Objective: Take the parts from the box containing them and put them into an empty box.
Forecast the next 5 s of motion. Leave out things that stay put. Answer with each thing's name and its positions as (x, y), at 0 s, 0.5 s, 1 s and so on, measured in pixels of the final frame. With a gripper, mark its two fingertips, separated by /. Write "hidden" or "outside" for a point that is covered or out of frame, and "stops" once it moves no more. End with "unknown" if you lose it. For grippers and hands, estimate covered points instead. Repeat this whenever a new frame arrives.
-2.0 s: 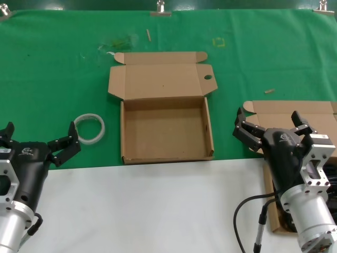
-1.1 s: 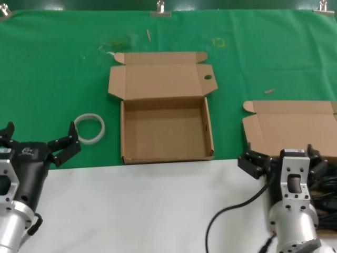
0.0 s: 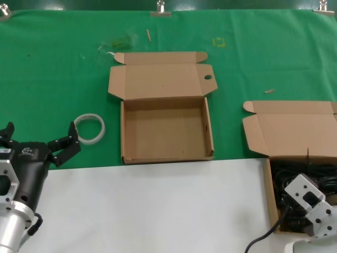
bundled black power cord: (308, 173) (308, 173) (308, 173) (308, 173) (308, 173) (308, 172) (310, 170) (315, 161) (294, 140) (232, 116) (183, 114)
robot's right gripper: (314, 213)/outside (318, 200)/outside (312, 195)/outside (307, 192)/outside (304, 188)/(330, 156) (303, 183)/(321, 162) (305, 177)/(312, 169) (313, 174)/(319, 167) (294, 140)/(300, 134) (221, 116)/(226, 110) (171, 116)/(176, 109)

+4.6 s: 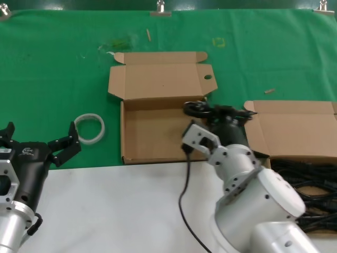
bundled black power cord: (219, 112) (174, 114) (157, 122) (156, 125) (154, 128) (152, 131) stops
robot's right gripper: (209, 114)/(213, 108) (166, 118)/(171, 111) (150, 126)/(155, 120) (158, 129)/(166, 119) (156, 135)/(172, 115) (159, 131)/(189, 104) (172, 119)/(217, 95) (192, 109)/(243, 94) (214, 105)/(267, 98) (238, 108)/(291, 107) (246, 111)/(299, 112)

